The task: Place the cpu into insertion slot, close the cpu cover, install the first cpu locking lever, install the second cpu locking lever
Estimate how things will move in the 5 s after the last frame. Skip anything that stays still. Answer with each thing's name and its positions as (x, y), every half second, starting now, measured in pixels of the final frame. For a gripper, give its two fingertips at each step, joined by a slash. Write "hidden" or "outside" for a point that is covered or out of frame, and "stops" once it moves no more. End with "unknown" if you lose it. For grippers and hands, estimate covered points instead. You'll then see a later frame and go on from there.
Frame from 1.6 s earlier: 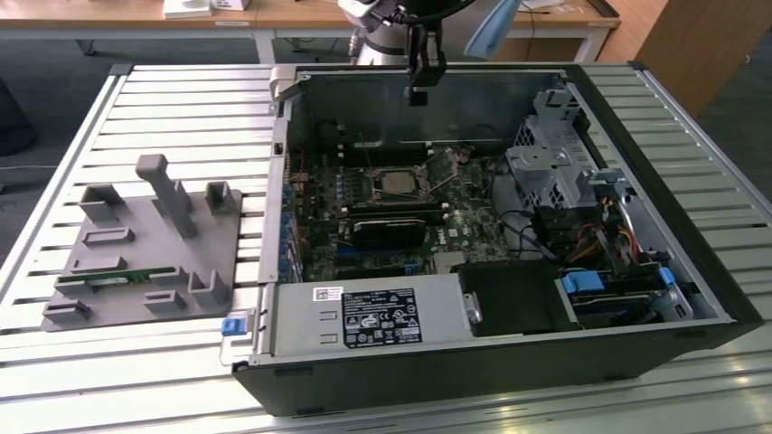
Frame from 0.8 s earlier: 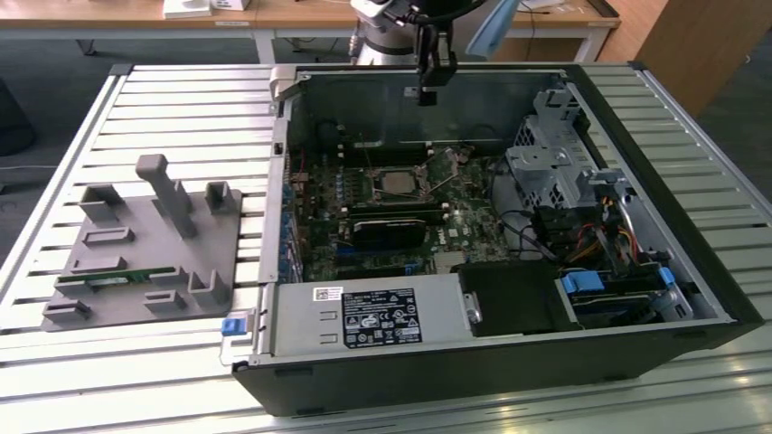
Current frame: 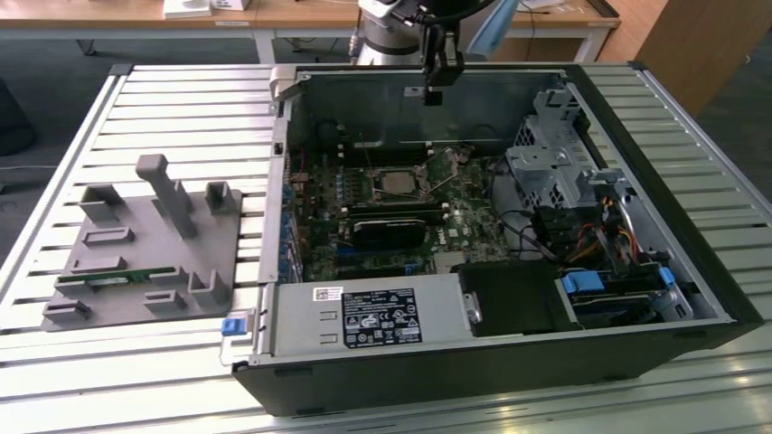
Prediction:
gripper: (431, 112)/(431, 112) (432, 112)/(432, 112) (433, 113)/(433, 112) (435, 113)/(435, 113) (437, 115)/(436, 115) (438, 121)/(438, 120) (438, 128)/(438, 127) stops

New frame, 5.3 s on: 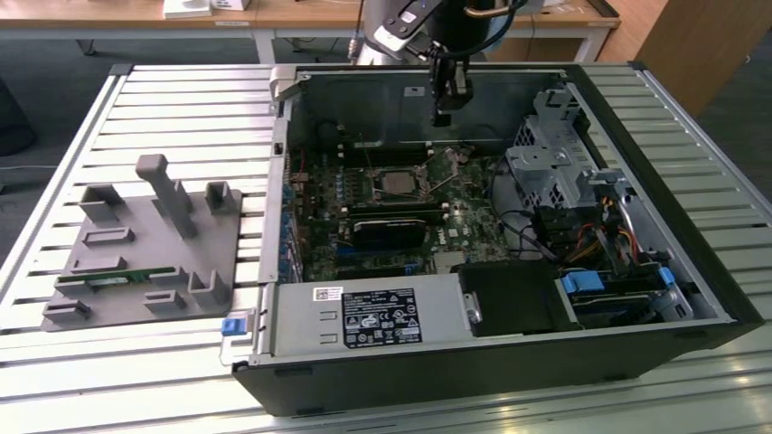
gripper: (440, 132)/(440, 132) (443, 136)/(443, 136) (445, 139)/(444, 139) (445, 142)/(444, 142) (445, 144)/(445, 144) (446, 145)/(446, 145) (448, 146)/(448, 145) (450, 146)/(450, 146) (452, 147)/(452, 146) stops

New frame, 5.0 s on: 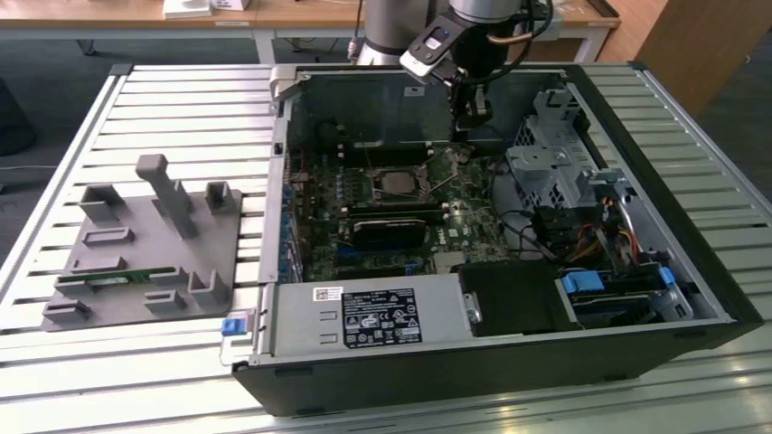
gripper: (457, 148)/(456, 147) (460, 148)/(460, 148) (461, 152)/(461, 152) (462, 155)/(462, 155) (463, 158)/(463, 158) (466, 161)/(465, 161) (468, 164)/(468, 164) (468, 168)/(468, 168) (466, 169)/(465, 169) (460, 170)/(460, 170) (456, 170)/(456, 170)

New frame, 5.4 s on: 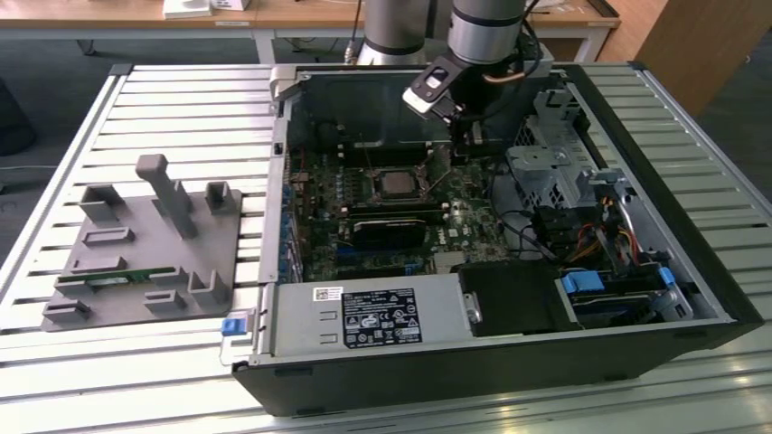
gripper: (455, 170)/(455, 170) (453, 171)/(453, 170) (451, 171)/(451, 170) (449, 171)/(448, 171) (446, 171)/(446, 171) (444, 171)/(444, 171) (441, 172)/(441, 171) (438, 172)/(438, 172) stops

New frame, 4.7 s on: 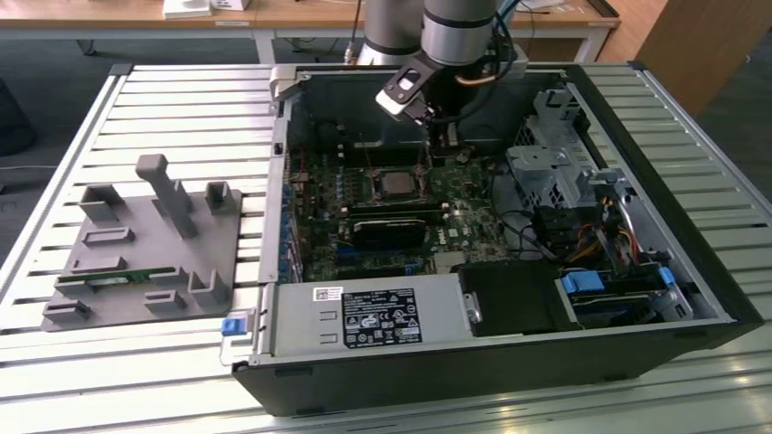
metal cpu socket cover: (423, 166) (421, 166) (419, 166) (416, 166) (413, 167) (410, 169) (407, 171) (403, 174) (401, 178) stops
gripper: (435, 172)/(435, 172) (432, 172)/(432, 172) (429, 173)/(429, 172) (426, 173)/(426, 173) (421, 175)/(421, 175) (414, 178)/(414, 177) (407, 181)/(407, 180) (401, 184)/(401, 184) (394, 187)/(394, 186) (389, 188)/(389, 188) (386, 190)/(386, 190)

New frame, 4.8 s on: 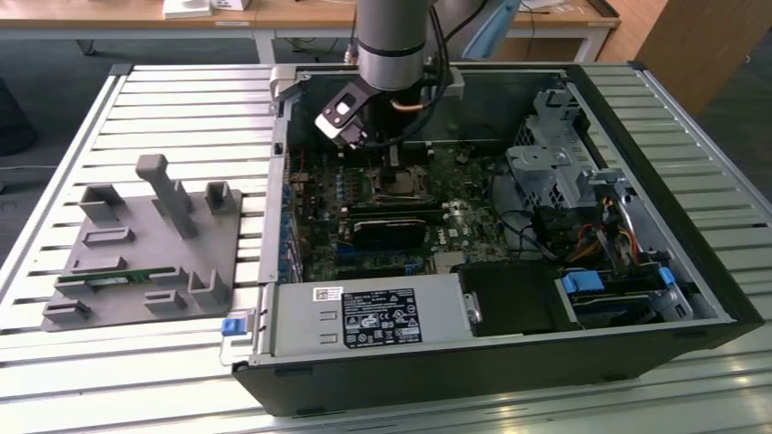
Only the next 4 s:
gripper: (387, 189)/(387, 189) (385, 191)/(385, 191) (385, 192)/(385, 192) (385, 191)/(385, 190) (385, 186)/(385, 186) (388, 185)/(388, 185) (396, 185)/(396, 185) (400, 185)/(400, 184) (403, 185)/(403, 184)

